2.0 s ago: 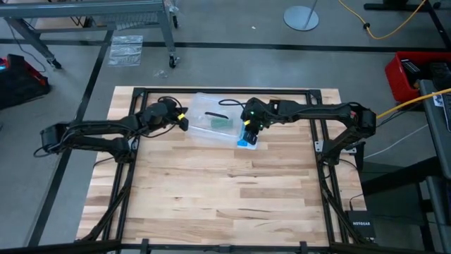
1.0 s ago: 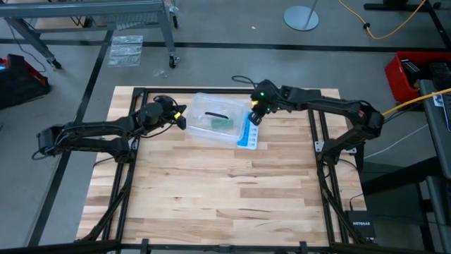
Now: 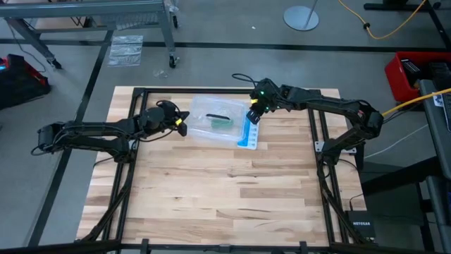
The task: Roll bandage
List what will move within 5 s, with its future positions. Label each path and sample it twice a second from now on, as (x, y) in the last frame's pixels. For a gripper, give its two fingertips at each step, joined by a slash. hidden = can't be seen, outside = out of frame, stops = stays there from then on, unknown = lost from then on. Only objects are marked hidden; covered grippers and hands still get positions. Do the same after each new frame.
robot's left gripper: (190, 114)/(190, 114) (188, 112)/(188, 112) (185, 111)/(185, 112) (186, 110)/(186, 110) (187, 106)/(187, 107) (187, 103)/(187, 103) (189, 106)/(189, 106) (190, 107)/(190, 107) (185, 92)/(185, 92) (168, 115)/(168, 115) (169, 131)/(169, 131)
robot's right gripper: (249, 109)/(252, 106) (246, 109)/(249, 106) (245, 110)/(248, 107) (246, 111)/(249, 108) (248, 113)/(250, 110) (246, 115)/(248, 112) (246, 115)/(248, 112) (246, 115)/(248, 112) (252, 108)/(255, 104) (267, 107)/(270, 103) (267, 130)/(268, 126)

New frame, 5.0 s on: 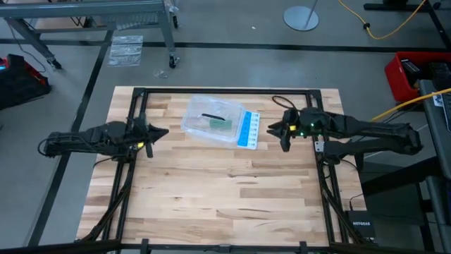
robot's left gripper: (169, 131)/(169, 131) (176, 140)/(176, 140) (176, 140)/(176, 140) (177, 145)/(177, 145) (178, 147)/(178, 147) (178, 147)/(178, 147) (178, 147)/(178, 147) (178, 147)/(178, 147) (178, 147)/(178, 147) (176, 145)/(176, 145) (174, 144)/(174, 144)
robot's right gripper: (267, 130)/(268, 126) (262, 146)/(262, 142) (263, 151)/(263, 146) (266, 152)/(266, 148) (267, 154)/(267, 149) (270, 156)/(270, 153) (270, 157)/(270, 153) (270, 156)/(270, 152) (272, 151)/(272, 147) (276, 147)/(275, 143) (281, 143)/(280, 139)

